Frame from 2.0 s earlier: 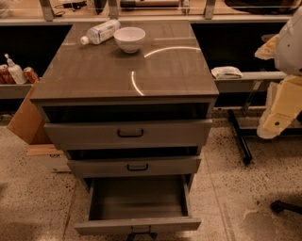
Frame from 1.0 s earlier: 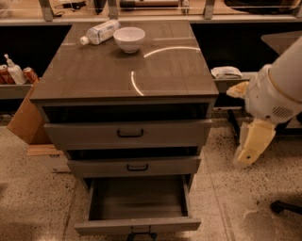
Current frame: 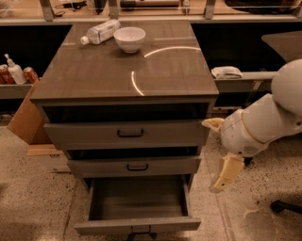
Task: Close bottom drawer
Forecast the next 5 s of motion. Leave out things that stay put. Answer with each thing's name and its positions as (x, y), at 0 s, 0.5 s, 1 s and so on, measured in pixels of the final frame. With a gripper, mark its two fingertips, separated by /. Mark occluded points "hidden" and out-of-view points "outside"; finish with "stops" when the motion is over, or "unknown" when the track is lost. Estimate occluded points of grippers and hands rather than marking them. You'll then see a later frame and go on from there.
robot gripper with yellow fingers: (202, 123)/(213, 190) (182, 147)/(194, 210) (167, 173)/(177, 230) (166, 176)/(176, 233) (164, 179)/(175, 234) (165, 188)/(175, 239) (168, 198)/(178, 239) (163, 203)/(177, 239) (164, 208)/(175, 239) (168, 214)/(174, 238) (170, 218)/(173, 236)

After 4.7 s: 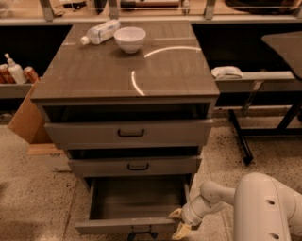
robot gripper with yellow fingers: (169, 217)/(173, 238) (170, 219)/(174, 236) (171, 222)/(174, 233) (172, 224)/(174, 232) (171, 223)/(175, 235) (171, 221)/(180, 239) (173, 213)/(184, 239) (176, 205)/(187, 239) (176, 203)/(187, 239) (175, 205)/(184, 235) (174, 213)/(179, 232)

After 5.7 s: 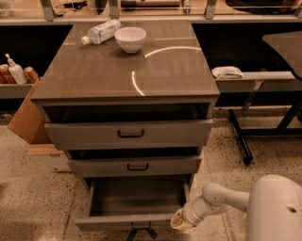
gray drawer with black handle: (138, 201) (138, 201) (138, 201) (138, 201) (138, 199) (138, 199) (138, 198) (138, 193) (138, 189) (138, 187) (138, 185)
robot gripper with yellow fingers: (171, 224)/(173, 226) (170, 226)/(171, 229) (169, 226)/(171, 229) (169, 226)/(170, 229) (168, 223)/(170, 226) (168, 223)/(170, 226) (168, 221)/(169, 224) (166, 217)/(168, 220) (167, 213)/(168, 216) (168, 210)/(169, 213) (168, 207)/(169, 210)

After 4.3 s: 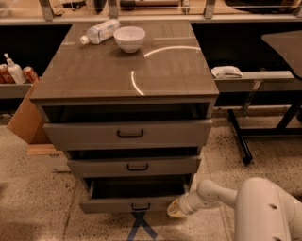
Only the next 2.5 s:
gray drawer with black handle: (138, 187) (138, 185) (138, 182) (138, 179) (138, 177) (138, 176)
robot gripper with yellow fingers: (168, 211)/(169, 214) (168, 208)/(169, 211) (167, 203)/(168, 206) (166, 198)/(168, 201) (166, 195)/(168, 198) (166, 193)/(168, 196)

